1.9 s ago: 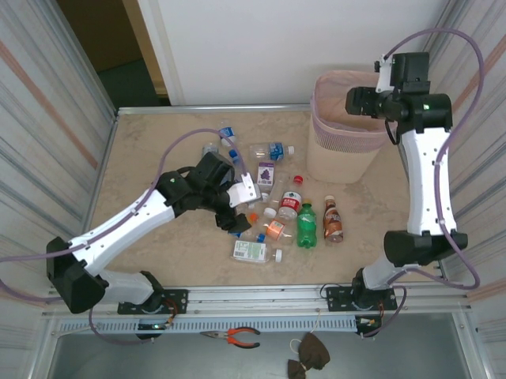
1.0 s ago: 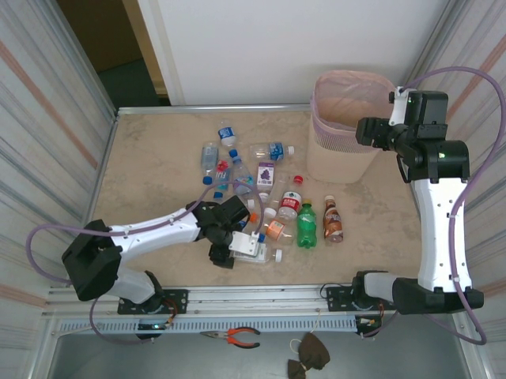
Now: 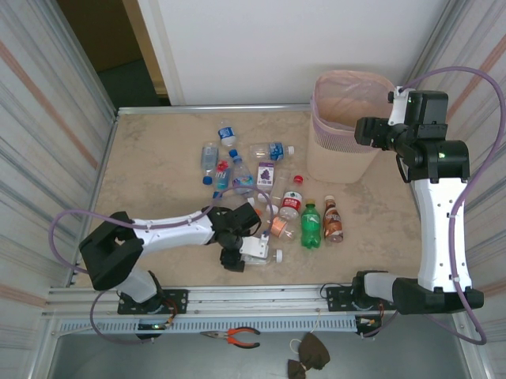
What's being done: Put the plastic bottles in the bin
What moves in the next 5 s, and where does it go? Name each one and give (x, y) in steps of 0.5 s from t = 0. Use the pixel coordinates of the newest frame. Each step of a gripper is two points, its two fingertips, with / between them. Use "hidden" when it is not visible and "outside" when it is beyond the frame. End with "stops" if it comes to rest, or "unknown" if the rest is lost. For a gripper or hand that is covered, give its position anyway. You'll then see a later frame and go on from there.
square clear bottle with white-green label: (257, 253) (258, 253) (265, 245) (277, 217) (283, 202) (285, 197) (286, 194) (285, 195) (285, 194) (283, 178) (301, 107)
robot's left gripper: (246, 245)/(242, 266) (247, 246)/(244, 264) (251, 236)/(249, 256) (269, 209)/(270, 232) (279, 193)/(278, 223) (282, 189)/(280, 220) (282, 184)/(282, 214) (280, 185)/(281, 216) (280, 186)/(281, 215) (266, 175)/(272, 218) (242, 166)/(259, 199)
robot's right gripper: (364, 127)/(393, 129) (363, 127)/(393, 129) (361, 125)/(391, 126) (351, 128)/(379, 115) (334, 190)/(348, 139) (295, 226)/(291, 174) (279, 219)/(278, 178) (280, 214)/(280, 178) (280, 211)/(280, 180) (276, 194)/(281, 165) (286, 121)/(303, 106)

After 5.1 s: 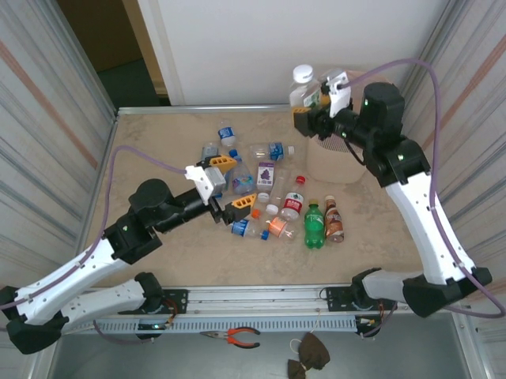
square clear bottle with white-green label: (305, 92) (351, 86) (353, 99) hidden hidden hidden hidden hidden hidden hidden hidden
robot's left gripper: (237, 164)/(255, 195) (219, 161)/(239, 177) (221, 164)/(240, 179) (222, 165)/(241, 180) (218, 168)/(237, 182) (217, 170)/(236, 183) (220, 168)/(238, 182) (228, 167)/(246, 179) (234, 169)/(252, 181) stops
robot's right gripper: (295, 109)/(313, 97) (345, 83)/(366, 81) (344, 117)/(363, 116) (335, 138)/(352, 137) (328, 148)/(348, 147) (331, 134)/(355, 134) (341, 115)/(367, 116) (346, 122)/(375, 122) (337, 173)/(362, 174) (327, 207)/(347, 210) (325, 216)/(344, 220)

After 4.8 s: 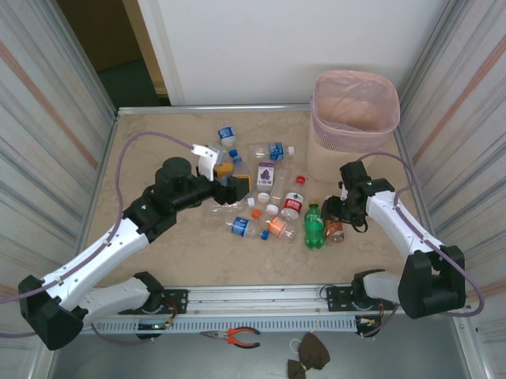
brown coffee bottle: (333, 220) (336, 220) (340, 218) (346, 210) (359, 182) (371, 148) (367, 104) (351, 91) (341, 105) (335, 113) hidden
robot's left gripper: (233, 167)/(251, 178) (229, 165)/(247, 176) (229, 165)/(247, 176) (228, 165)/(247, 175) (228, 165)/(246, 175) (227, 164)/(245, 174) (223, 164)/(241, 175) (214, 166)/(233, 176) (214, 168)/(232, 178) (212, 171)/(231, 180) (211, 174)/(230, 182)
robot's right gripper: (326, 216)/(344, 220) (325, 218)/(343, 222) (330, 218)/(346, 223) (337, 212)/(352, 218) (350, 183)/(368, 189) (362, 150)/(382, 155) (357, 102)/(377, 106) (339, 95)/(356, 100) (327, 114)/(343, 118) (322, 133)/(338, 137) (319, 139)/(339, 144)

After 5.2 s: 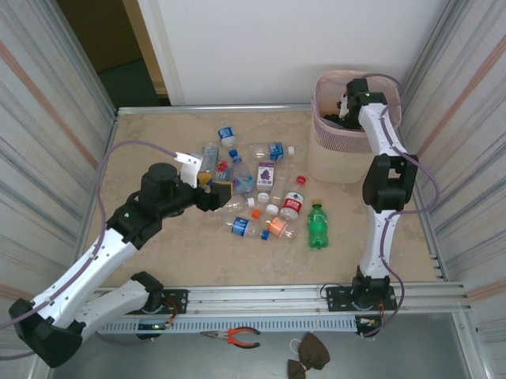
water bottle with blue cap and blue label: (247, 228) (247, 228) (247, 228) (247, 228) (246, 229) (246, 232) (245, 234) (247, 224) (251, 199) (255, 174) (261, 170)
robot's left gripper: (212, 176)/(232, 186) (225, 179)/(237, 199) (241, 186)/(241, 212) (245, 206)/(238, 227) (243, 216)/(235, 235) (235, 223)/(227, 243) (230, 225)/(225, 245) (230, 227)/(226, 242) (238, 205)/(238, 222) (252, 176)/(254, 195) (270, 177)/(268, 199)
robot's right gripper: (321, 135)/(343, 141) (331, 112)/(355, 117) (345, 100)/(372, 105) (349, 113)/(378, 118) (347, 118)/(375, 123) (346, 120)/(373, 125) (346, 120)/(373, 125) (345, 120)/(372, 125) (342, 123)/(368, 126) (325, 132)/(347, 117) (292, 182)/(296, 141)

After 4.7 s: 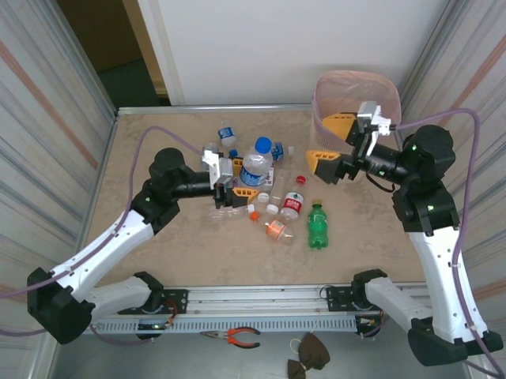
water bottle with blue cap and blue label: (256, 164) (265, 174) (273, 183) (275, 185) (275, 185) (274, 177) (293, 118) (324, 101) (357, 98) hidden hidden
robot's left gripper: (256, 172)/(258, 192) (277, 183)/(272, 207) (282, 186)/(276, 210) (283, 188)/(276, 212) (284, 187)/(277, 212) (275, 175)/(272, 213) (247, 166)/(257, 199) (226, 157)/(243, 180) stops
robot's right gripper: (309, 151)/(325, 122) (284, 194)/(283, 150) (279, 208)/(272, 173) (278, 207)/(272, 176) (277, 202)/(273, 179) (274, 192)/(273, 171) (289, 131)/(298, 116) (329, 84)/(343, 80) (349, 105)/(362, 103) (357, 129)/(370, 128) (355, 138)/(369, 136)

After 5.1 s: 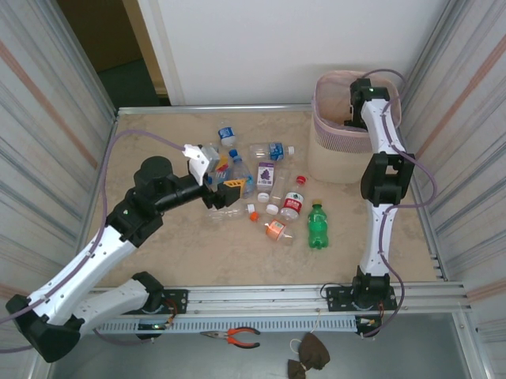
unlabeled clear bottle with white cap: (231, 212) (231, 212) (231, 212) (231, 212) (231, 212) (231, 212) (231, 212) (233, 213) (234, 209) (236, 189) (238, 168)
robot's left gripper: (229, 161)/(245, 182) (231, 162)/(246, 182) (232, 164)/(248, 182) (223, 167)/(237, 181) (220, 182)/(233, 198) (211, 197)/(222, 216) (214, 208)/(222, 228) (219, 218)/(224, 234) (219, 219)/(224, 232) (217, 209)/(223, 221) (232, 178)/(239, 191)
robot's right gripper: (352, 143)/(366, 141) (346, 142)/(367, 141) (347, 132)/(371, 131) (346, 113)/(374, 111) (350, 104)/(380, 101) (351, 109)/(383, 107) (349, 113)/(381, 110) (348, 113)/(379, 110) (350, 112)/(382, 109) (347, 114)/(378, 111) (329, 117)/(356, 109)

